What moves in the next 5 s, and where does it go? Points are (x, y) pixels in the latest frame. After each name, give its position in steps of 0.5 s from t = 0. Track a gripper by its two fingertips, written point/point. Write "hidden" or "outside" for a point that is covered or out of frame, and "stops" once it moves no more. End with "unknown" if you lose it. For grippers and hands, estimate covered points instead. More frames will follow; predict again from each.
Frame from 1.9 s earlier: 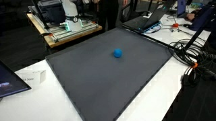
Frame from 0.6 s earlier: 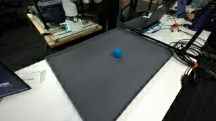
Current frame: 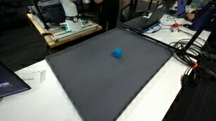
gripper: outside (115, 2)/(125, 2) (120, 13)/(129, 12) (125, 21)/(133, 19) (127, 28)/(134, 26) (129, 36)/(136, 33) (130, 43)/(137, 39) (127, 41)/(134, 38) (128, 31)/(132, 33) (132, 29)/(134, 33) (132, 33)/(133, 37)

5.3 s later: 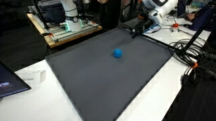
gripper: (131, 34)/(132, 38) (131, 32)/(134, 35) (130, 32)/(134, 32) (127, 35)/(132, 32) (119, 39)/(126, 33) (114, 45)/(122, 38) (110, 52)/(119, 44) (108, 58)/(116, 48) (107, 59)/(114, 48) (108, 59)/(113, 48) (105, 57)/(110, 47)

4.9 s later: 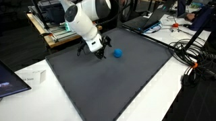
gripper: (105, 58)/(110, 48) (103, 52)/(109, 43) (103, 44)/(110, 37) (104, 39)/(111, 35) (102, 42)/(109, 38) (97, 45)/(105, 42) (97, 45)/(105, 41) (99, 42)/(107, 39) (104, 43)/(110, 39) (107, 42)/(113, 37) (114, 31)/(120, 27)

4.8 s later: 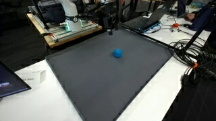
gripper: (111, 35)/(117, 31) (115, 30)/(121, 26) (115, 32)/(121, 28) (117, 41)/(123, 36) (117, 48)/(123, 42) (116, 51)/(123, 46) (115, 54)/(123, 48) (115, 56)/(122, 51) (116, 57)/(120, 54) stops

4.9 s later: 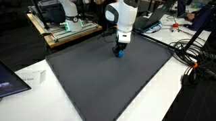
gripper: (116, 56)/(120, 54) (114, 56)/(121, 52) (114, 52)/(122, 48) (114, 45)/(122, 42) (114, 42)/(123, 39) (114, 42)/(123, 39) (116, 35)/(127, 34) (121, 34)/(133, 35) (122, 35)/(135, 38) (123, 37)/(134, 43) (123, 38)/(133, 46)

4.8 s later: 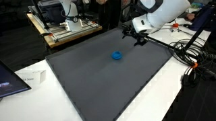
gripper: (123, 38)/(133, 45) (124, 39)/(133, 47) (124, 39)/(134, 47) (125, 40)/(136, 47) (123, 40)/(134, 47) (121, 41)/(132, 47) (115, 41)/(126, 47) (108, 39)/(118, 44) (101, 38)/(110, 41) (100, 38)/(109, 39) (102, 37)/(113, 37)

